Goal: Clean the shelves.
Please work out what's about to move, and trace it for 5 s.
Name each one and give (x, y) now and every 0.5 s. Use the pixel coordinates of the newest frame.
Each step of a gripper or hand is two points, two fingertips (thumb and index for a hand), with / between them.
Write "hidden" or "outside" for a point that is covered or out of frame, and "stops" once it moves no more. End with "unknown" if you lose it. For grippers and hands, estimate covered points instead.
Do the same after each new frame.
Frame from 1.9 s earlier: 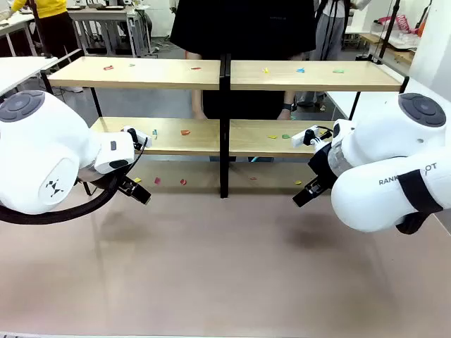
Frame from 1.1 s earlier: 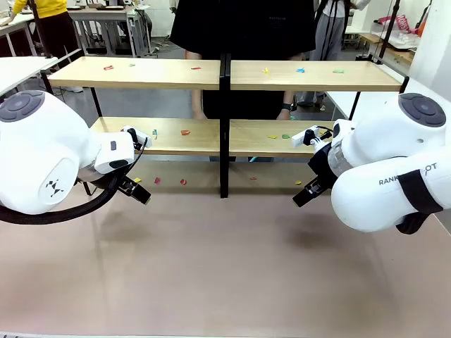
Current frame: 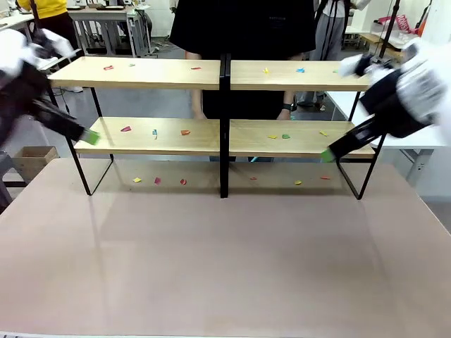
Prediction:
turquoise microfiber duster: (264, 149) (264, 149) (266, 149) (265, 136) (261, 90) (266, 43) (278, 0) hidden (290, 1) (299, 4) (308, 12)
hand on the right: (274, 128)/(277, 137) (274, 128)/(277, 137) (275, 127)/(279, 136) (278, 119)/(281, 129) (271, 93)/(272, 105) outside outside outside (296, 1)/(283, 7) (296, 14)/(280, 17) (316, 27)/(279, 28)
robot's left gripper: (101, 146)/(81, 128) (13, 110)/(7, 92) (18, 56)/(7, 45) (30, 60)/(18, 48) (36, 66)/(23, 54) (40, 70)/(28, 59) (43, 73)/(30, 61) (47, 75)/(34, 64) (49, 76)/(36, 65) stops
robot's right gripper: (356, 138)/(328, 152) outside outside outside outside outside/(446, 91) outside/(439, 94) outside/(450, 69) outside outside outside

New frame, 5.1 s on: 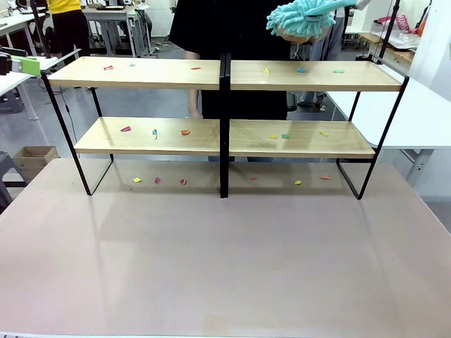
turquoise microfiber duster: (310, 14) (312, 11) (314, 8) (311, 5) (309, 3) (309, 2) (309, 3) (310, 3) (313, 4) (314, 3) (327, 2)
hand on the left: (202, 127)/(198, 136) (202, 127)/(198, 136) (202, 127)/(198, 136) (202, 127)/(198, 136) (202, 127)/(198, 136) (202, 127)/(198, 136) (202, 127)/(198, 136) (203, 126)/(198, 136) (204, 126)/(200, 135) (209, 126)/(205, 135) (216, 132)/(211, 141)
hand on the right: (321, 30)/(278, 30) (321, 26)/(280, 25) (321, 23)/(280, 21) (317, 21)/(280, 18) (314, 19)/(281, 15) (314, 19)/(281, 15) (313, 20)/(280, 15) (314, 20)/(281, 15) (312, 20)/(279, 15) (306, 41)/(280, 40) (295, 132)/(298, 141)
robot's right gripper: outside outside outside (431, 10)/outside (386, 29)/outside (338, 29)/outside (331, 30)/outside (327, 21)/outside (327, 7)/outside (328, 8)/(328, 1) outside

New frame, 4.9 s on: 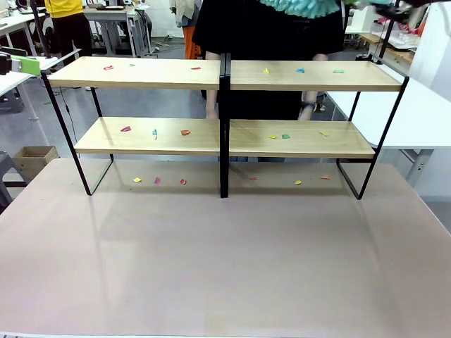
turquoise microfiber duster: (314, 0) (381, 11) (393, 64) (406, 116) (419, 169) (419, 169) (419, 169) (419, 169) (405, 126) (437, 132) (450, 141)
turquoise microfiber duster: hidden (254, 161) (251, 142) (248, 123) (245, 105) (235, 102) (223, 98) (209, 27) (205, 24) (190, 40) (147, 41)
thin red paper scrap: (196, 68) (196, 68) (196, 68) (196, 68) (196, 68) (196, 68) (196, 68) (196, 68) (196, 68) (179, 69) (125, 70)
hand on the left: (218, 127)/(214, 137) (207, 151)/(203, 159) (217, 136)/(213, 144) (226, 121)/(223, 129) (236, 106)/(233, 114) (233, 87)/(229, 94) (209, 66)/(204, 73) (191, 12)/(186, 15) (195, 5)/(188, 8) (192, 14)/(178, 17) (166, 20)/(153, 13)
hand on the right: (297, 127)/(300, 137) (289, 149)/(289, 159) (276, 134)/(274, 145) (263, 119)/(260, 131) (250, 105)/(245, 117) (242, 105)/(237, 116) (271, 125)/(272, 134) (283, 130)/(286, 139) stops
robot's right gripper: (352, 1)/outside outside outside outside outside outside outside outside outside outside outside

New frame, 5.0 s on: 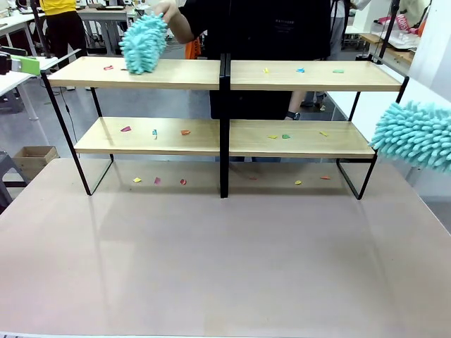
turquoise microfiber duster: (450, 141) (447, 135) (406, 74) (368, 30) (321, 58) (341, 73) (433, 73) (430, 32) (411, 45) (425, 84) (440, 158)
turquoise microfiber duster: (147, 41) (106, 40) (95, 41) (91, 40) (97, 39) (85, 15) (137, 99) (215, 154) hidden hidden hidden
red folded paper scrap: (109, 68) hidden hidden (70, 177) stops
thin red paper scrap: (125, 70) hidden hidden (85, 174) stops
yellow paper scrap: (266, 70) (266, 70) (266, 70) (266, 70) (266, 70) hidden hidden (325, 71) stops
blue paper scrap: (301, 70) (301, 70) (301, 70) (301, 70) hidden hidden hidden (395, 184) (395, 184) (395, 184) hidden
light green paper scrap: (338, 71) (338, 71) (338, 71) (338, 71) (338, 71) hidden hidden (376, 189) (384, 194) (385, 194) hidden
hand on the left: (166, 20)/(153, 13) (138, 25)/(127, 16) (129, 26)/(118, 17) (123, 27)/(113, 18) (128, 25)/(117, 15) (128, 16)/(118, 7) (176, 81)/(168, 84) (217, 129)/(211, 136) (214, 148)/(210, 156) (207, 156)/(201, 161) (205, 154)/(199, 161)
hand on the right: (283, 130)/(286, 139) (283, 130)/(285, 139) (282, 130)/(285, 139) (281, 130)/(284, 139) (282, 130)/(285, 139) (288, 132)/(291, 141) (298, 133)/(301, 142) (297, 135)/(300, 144) (288, 150)/(289, 158) (286, 157)/(291, 162) (286, 157)/(291, 162)
robot's right gripper: outside outside outside (430, 41)/(426, 40) (354, 71)/(349, 71) (378, 83)/(373, 83) outside outside outside outside outside

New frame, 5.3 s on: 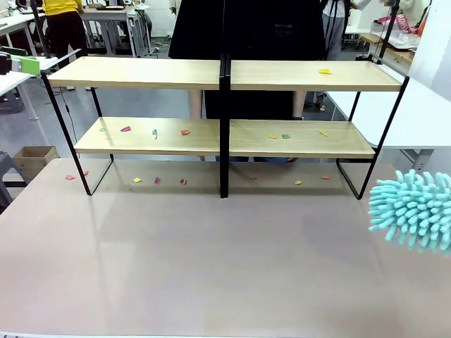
turquoise microfiber duster: (447, 215) (450, 213) (450, 213) (444, 208) (437, 150) (420, 110) (400, 80) (387, 54) (400, 49) (412, 44) (425, 47)
turquoise microfiber duster: hidden hidden (218, 159) (213, 155) (201, 111) (174, 102) (145, 104) (127, 106) (154, 105) (182, 105) (209, 118)
small pale green paper scrap: (102, 129) (102, 129) (102, 129) (102, 129) (102, 129) hidden hidden hidden hidden hidden (104, 173)
yellow paper scrap: (325, 71) (325, 71) (325, 71) (325, 71) (325, 71) (325, 71) (325, 71) (328, 78) (342, 114) (356, 151) (367, 180)
pink paper scrap: (126, 129) (126, 129) (126, 129) (126, 129) (126, 129) hidden hidden hidden hidden hidden (118, 172)
light blue paper scrap: (155, 133) (155, 133) (155, 133) (155, 133) (155, 133) hidden hidden hidden hidden hidden (89, 178)
orange paper scrap: (185, 132) (185, 132) (185, 132) (185, 132) (185, 132) hidden hidden hidden hidden hidden (78, 183)
hand on the left: (207, 151)/(202, 160) (213, 144)/(208, 153) (218, 136)/(213, 144) (207, 120)/(203, 126) (187, 69)/(183, 76) (173, 61)/(166, 67) (160, 66)/(151, 70) (153, 71)/(143, 74) (174, 79)/(164, 81) (194, 87)/(184, 89) (213, 100)/(205, 103)
hand on the right: (288, 154)/(290, 162) (291, 142)/(293, 150) (294, 130)/(297, 139) (284, 127)/(287, 136) (278, 127)/(281, 136) (278, 127)/(280, 136) (278, 127)/(280, 136) (278, 127)/(281, 136) (282, 127)/(284, 136) (285, 127)/(288, 136) (290, 128)/(293, 137)
robot's right gripper: outside outside outside outside outside outside outside (430, 71)/(425, 72) (450, 79)/(444, 80) outside outside

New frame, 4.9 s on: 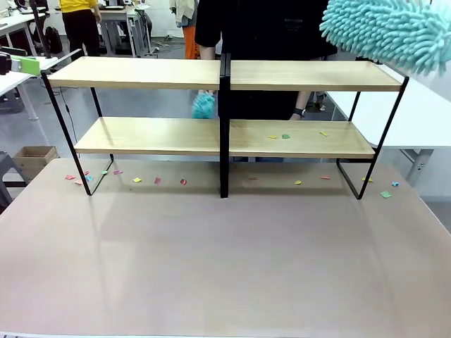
turquoise microfiber duster: (423, 39) (438, 54) (450, 42) (450, 50) (450, 57) (450, 62) (449, 80) (447, 104) (445, 127) (443, 151) (441, 174)
turquoise microfiber duster: (204, 104) (219, 145) hidden hidden hidden (206, 161) (206, 159) (207, 156) (207, 154) (208, 152) (208, 150)
hand on the left: (211, 94)/(201, 94) (220, 121)/(216, 128) (222, 135)/(218, 143) (218, 141)/(214, 149) (214, 147)/(209, 155) (210, 151)/(205, 159) (209, 144)/(204, 151) (209, 137)/(204, 143) (209, 130)/(203, 135) (209, 123)/(203, 127) (209, 116)/(202, 119)
hand on the right: (288, 127)/(290, 137) (297, 129)/(299, 138) (298, 132)/(301, 142) (295, 140)/(297, 149) (292, 147)/(293, 156) (290, 150)/(291, 158) (290, 142)/(291, 151) (289, 137)/(291, 146) (288, 132)/(291, 141) (287, 127)/(290, 136) (286, 122)/(290, 131)

